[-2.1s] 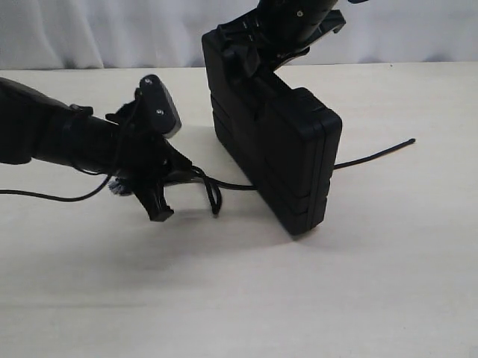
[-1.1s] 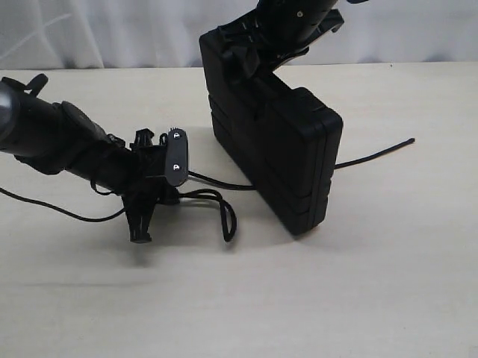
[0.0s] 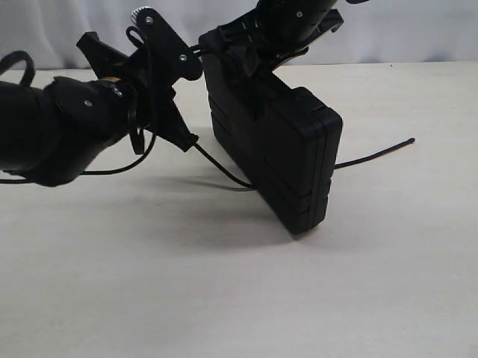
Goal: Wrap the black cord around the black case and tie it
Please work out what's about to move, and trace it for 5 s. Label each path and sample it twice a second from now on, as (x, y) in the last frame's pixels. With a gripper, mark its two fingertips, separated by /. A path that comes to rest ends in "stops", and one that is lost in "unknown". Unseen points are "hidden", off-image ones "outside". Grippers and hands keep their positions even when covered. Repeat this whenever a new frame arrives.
black cord: (245, 148) (246, 150) (258, 150) (270, 149) (280, 148) stops
robot's left gripper: (166, 79)/(167, 81) (160, 97)/(162, 98) (180, 112)/(182, 112) (201, 130)/(203, 131) (235, 122)/(236, 124) (244, 99)/(245, 101) (264, 91)/(264, 93) (253, 71)/(263, 98) (220, 69)/(245, 108) (216, 76)/(245, 113) (202, 72)/(247, 130)

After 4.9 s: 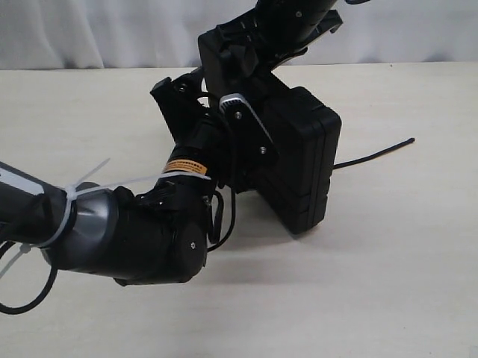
black cord: (279, 145) (276, 146) (274, 148) (273, 148) (273, 148) (274, 148) (277, 147) (280, 145) (284, 142) (289, 138) (288, 137)
robot's left gripper: (204, 72)/(247, 131) (193, 73)/(248, 132) (173, 92)/(232, 145) (191, 81)/(219, 148) (204, 82)/(225, 152) (204, 86)/(225, 157) (203, 73)/(221, 123) (236, 98)/(237, 106) (262, 82)/(263, 91) (242, 63)/(255, 113) (221, 81)/(230, 104)

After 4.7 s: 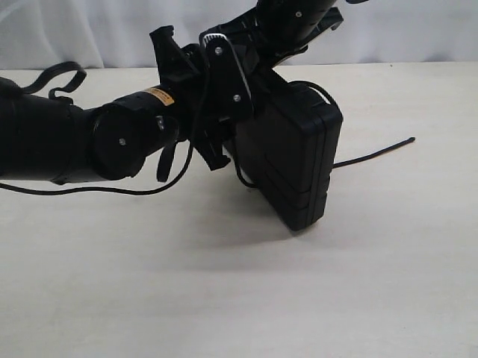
black case: (270, 131) (270, 131) (270, 131) (270, 131) (270, 131) (252, 135) (248, 171) (249, 188) stops
black cord: (288, 137) (288, 137) (289, 137) (290, 137) (290, 137) (279, 142) (271, 153) (271, 161) (270, 163) (271, 163) (278, 161)
robot's left gripper: (219, 63)/(239, 110) (225, 85)/(226, 90) (251, 99)/(252, 103) (266, 78)/(274, 108) (214, 77)/(234, 128) (139, 61)/(139, 61) (143, 74)/(143, 74) (154, 131)/(156, 134) (182, 140)/(206, 160) (235, 157)/(236, 158) (262, 139)/(269, 149)
robot's right gripper: (248, 68)/(263, 65) (248, 68)/(263, 65) (248, 68)/(263, 65) (249, 69)/(264, 66) (249, 68)/(264, 65) (222, 79)/(237, 74) (184, 145)/(201, 139) (198, 145)/(232, 131) (327, 117)/(361, 112) (374, 111)/(405, 117) (366, 129)/(396, 134)

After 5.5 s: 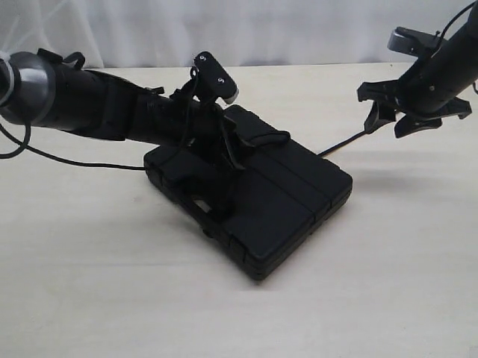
robot's left gripper: (237, 130)/(255, 155) (249, 141)/(265, 166) (252, 141)/(267, 167) (250, 137)/(266, 163) (250, 137)/(266, 163) (250, 137)/(266, 163) (249, 137)/(265, 163) (249, 137)/(265, 163) (247, 137)/(263, 164) (254, 143)/(254, 144) (240, 119)/(241, 120)
robot's right gripper: (366, 128)/(396, 134) (388, 133)/(416, 143) (370, 108)/(382, 120) (350, 118)/(352, 118) (354, 109)/(357, 109) (344, 136)/(365, 140) (345, 129)/(352, 130) (351, 139)/(353, 139) (361, 142)/(364, 141) (349, 128)/(352, 127) (325, 140)/(327, 138)

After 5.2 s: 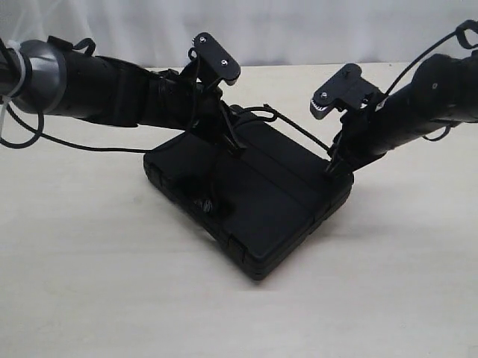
robot's left gripper: (235, 118)/(236, 119) (234, 118)/(235, 118) (243, 119)/(243, 120) (243, 120)/(244, 120) (244, 120)/(244, 121) (244, 119)/(245, 120) (244, 119)/(245, 120) (232, 111)/(233, 112) (230, 100)/(231, 101) (254, 107)/(255, 108) (287, 136)/(288, 137)
robot's right gripper: (333, 155)/(335, 153) (344, 159)/(346, 157) (351, 147)/(354, 145) (381, 141)/(409, 145) (356, 136)/(369, 136) (349, 141)/(351, 141) (346, 153)/(349, 152) (319, 143)/(321, 141) (319, 145)/(321, 142) (318, 130)/(320, 128) (317, 116)/(319, 114)

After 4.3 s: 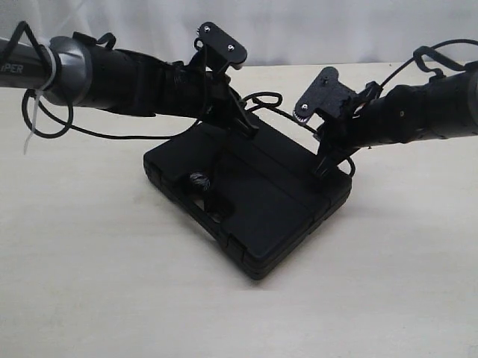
black cord: (263, 151) (269, 153) (275, 154) (274, 154) (271, 154) stops
robot's left gripper: (242, 104)/(243, 105) (276, 116)/(277, 117) (269, 121)/(287, 138) (236, 65)/(235, 111) (250, 85)/(248, 96) (242, 78)/(242, 79) (227, 79)/(227, 79) (241, 91)/(241, 92) (246, 97)/(246, 98) (253, 92)/(253, 93) (250, 82)/(251, 103)
robot's right gripper: (319, 137)/(320, 135) (317, 123)/(319, 121) (317, 116)/(319, 114) (317, 115)/(319, 114) (293, 115)/(295, 113) (283, 131)/(303, 108) (304, 103)/(333, 76) (271, 103)/(297, 83) (265, 119)/(279, 102) (266, 114)/(278, 98) (272, 99)/(273, 97)

